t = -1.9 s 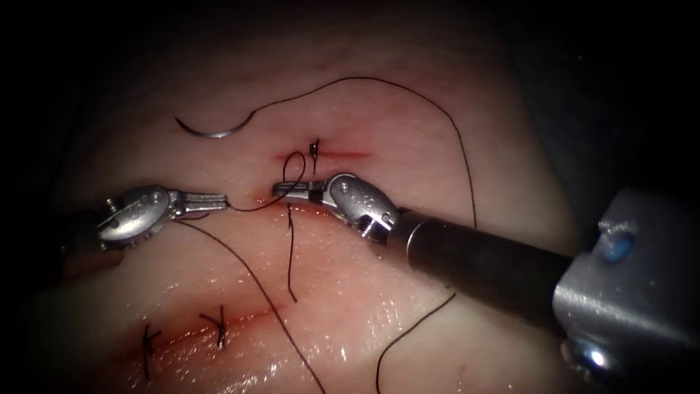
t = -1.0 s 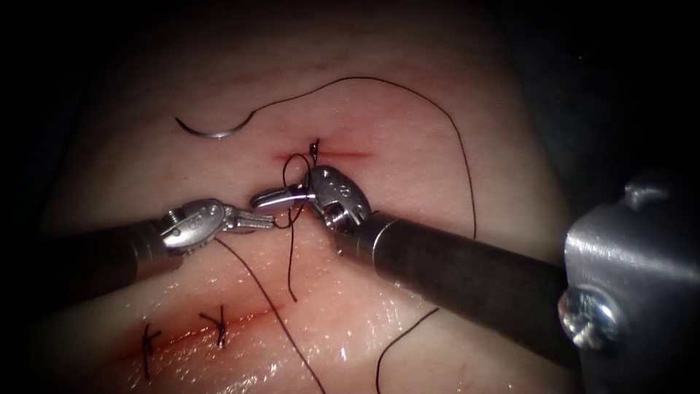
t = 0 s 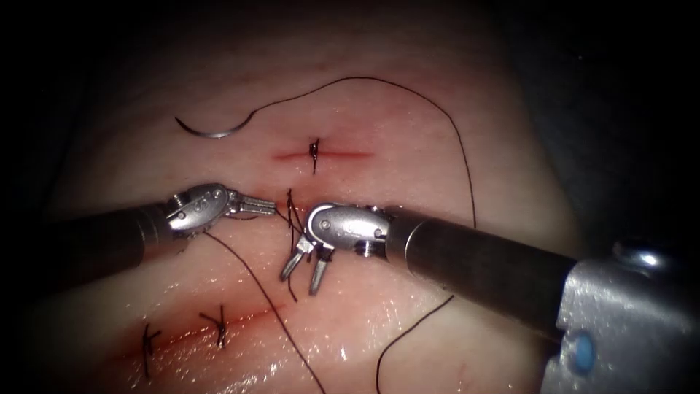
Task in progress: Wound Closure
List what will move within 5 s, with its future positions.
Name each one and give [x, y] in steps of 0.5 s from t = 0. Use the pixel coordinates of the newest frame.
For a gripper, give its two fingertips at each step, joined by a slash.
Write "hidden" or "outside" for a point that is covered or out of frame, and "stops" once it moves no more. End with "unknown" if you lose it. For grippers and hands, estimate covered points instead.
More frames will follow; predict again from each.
left gripper: [276, 205]/[275, 211] [272, 208]/[271, 215] [266, 216]/[265, 223] [262, 242]/[261, 249] [258, 286]/[257, 293] [253, 335]/[252, 342] [247, 383]/[246, 391] [242, 390]/[239, 392] outside outside [258, 386]/[256, 393]
right gripper: [281, 279]/[313, 293] [268, 275]/[306, 294] [278, 287]/[295, 297] [284, 267]/[290, 271] [284, 232]/[291, 236] [284, 205]/[290, 209] [283, 177]/[290, 182] [289, 164]/[296, 169] [287, 152]/[294, 158] [290, 147]/[295, 152] [265, 127]/[278, 167]

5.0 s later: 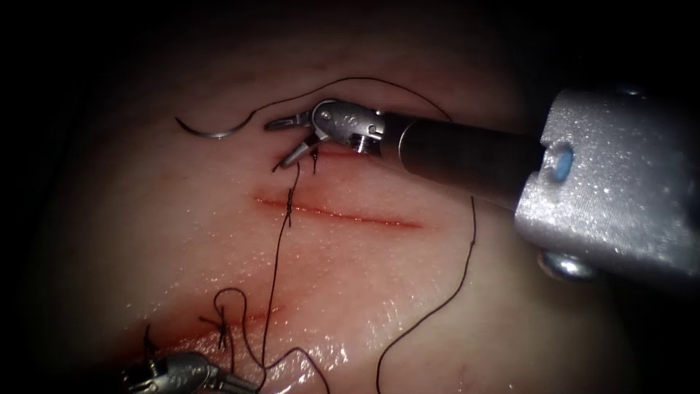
black suture thread: [287, 222] [287, 220] [287, 219] [287, 218] [287, 218] [287, 218] [289, 216] [293, 214] [295, 216] [296, 213] [297, 210]
left gripper: [258, 386]/[256, 393] [233, 278]/[232, 287] [236, 216]/[235, 224] [242, 191]/[240, 199] [246, 171]/[243, 178] [244, 170]/[241, 177] [257, 166]/[254, 172] [272, 161]/[270, 167] [289, 169]/[287, 175] [295, 186]/[293, 192] [296, 199]/[294, 205]
right gripper: [265, 127]/[278, 167] [285, 116]/[302, 158] [322, 78]/[326, 121] [292, 123]/[294, 146] [262, 164]/[263, 171] [230, 184]/[231, 192] [235, 176]/[236, 184] [251, 162]/[252, 168] [254, 164]/[254, 170] [273, 151]/[261, 170] [297, 139]/[271, 170]

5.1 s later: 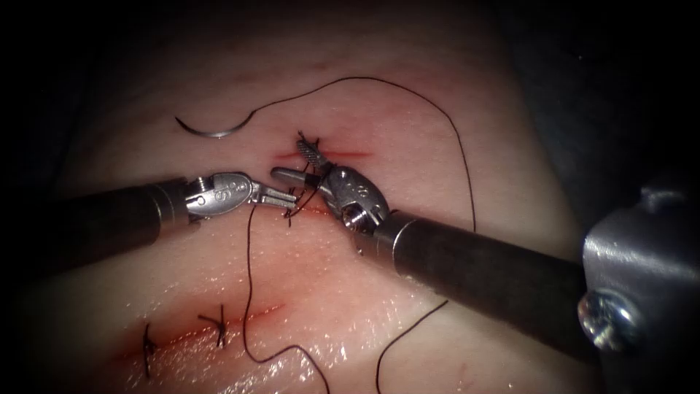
left gripper: [296, 199]/[294, 206] [300, 197]/[297, 205] [307, 197]/[305, 205] [301, 201]/[299, 208] [301, 200]/[299, 208] [303, 200]/[302, 208] [302, 203]/[300, 211] [302, 209]/[299, 216] [302, 215]/[300, 222] [300, 217]/[297, 223] [282, 216]/[280, 222]
right gripper: [300, 140]/[272, 172] [315, 141]/[288, 172] [320, 141]/[291, 173] [341, 154]/[312, 170] [345, 174]/[321, 184] [346, 190]/[325, 197] [336, 182]/[318, 187] [325, 175]/[307, 182] [317, 175]/[301, 182] [318, 176]/[314, 180] [317, 204]/[312, 208]

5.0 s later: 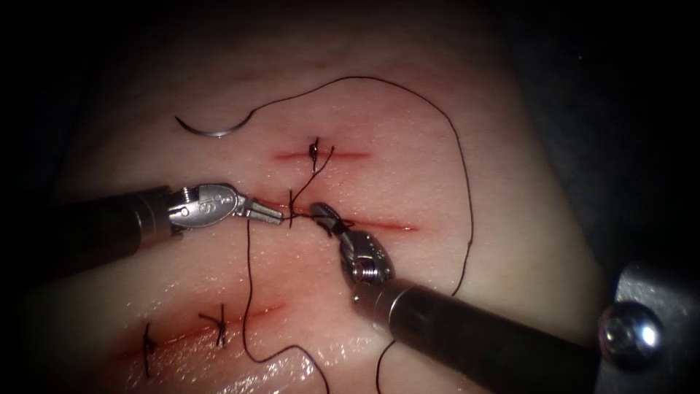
black suture thread: [305, 216] [306, 213] [308, 212] [311, 209] [313, 208] [312, 210] [311, 212] [310, 208] [306, 205] [298, 204] [293, 209]
left gripper: [282, 216]/[280, 222] [297, 219]/[295, 225] [304, 214]/[302, 222] [311, 211]/[309, 218] [315, 206]/[313, 213] [313, 210]/[311, 217] [309, 214]/[307, 222] [310, 219]/[308, 225] [266, 184]/[265, 192] [232, 174]/[231, 181] [213, 199]/[212, 206]
right gripper: [317, 204]/[312, 208] [340, 167]/[314, 175] [328, 162]/[309, 166] [337, 168]/[319, 170] [337, 169]/[320, 171] [323, 169]/[308, 170] [320, 188]/[312, 192] [343, 172]/[320, 183] [372, 190]/[343, 209] [387, 190]/[375, 201] [361, 159]/[354, 192]

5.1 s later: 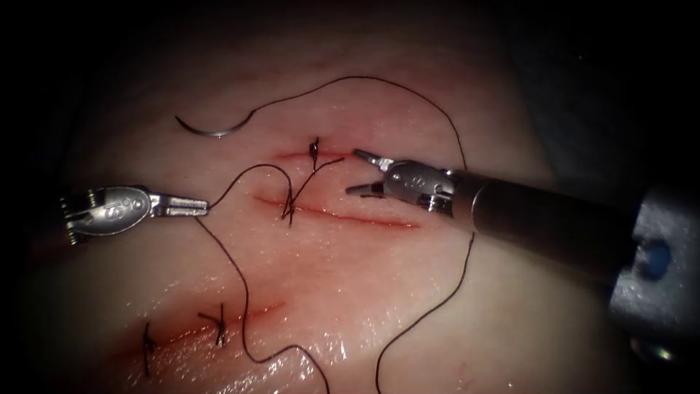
left gripper: [209, 205]/[208, 212] [212, 218]/[211, 225] [213, 223]/[212, 231] [218, 229]/[217, 236] [238, 207]/[237, 215] [262, 178]/[261, 186] [269, 146]/[268, 153] [280, 152]/[278, 158] [293, 175]/[291, 182] [303, 192]/[301, 200] [307, 196]/[306, 203]
right gripper: [354, 152]/[347, 192] [323, 140]/[328, 177] [314, 144]/[316, 155] [283, 109]/[288, 144] [301, 126]/[304, 152] [332, 159]/[332, 165] [272, 168]/[272, 176] [260, 169]/[259, 175] [270, 151]/[263, 159] [314, 132]/[284, 146] [326, 132]/[299, 142]

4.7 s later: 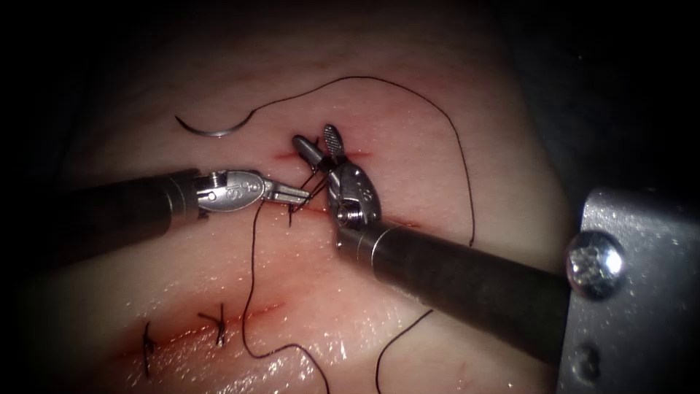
left gripper: [308, 195]/[306, 202] [307, 196]/[305, 204] [305, 198]/[304, 206] [300, 192]/[299, 200] [282, 158]/[281, 165] [267, 117]/[266, 124] [265, 76]/[264, 82] [263, 43]/[262, 50] [260, 30]/[259, 36] [252, 50]/[250, 57] [233, 74]/[233, 81]
right gripper: [329, 126]/[295, 138] [325, 136]/[301, 145] [320, 146]/[306, 152] [313, 159]/[308, 163] [298, 183]/[293, 187] [284, 208]/[278, 213] [285, 218]/[280, 224] [290, 225]/[284, 231] [290, 239]/[283, 247] [300, 236]/[272, 266] [349, 212]/[322, 242]

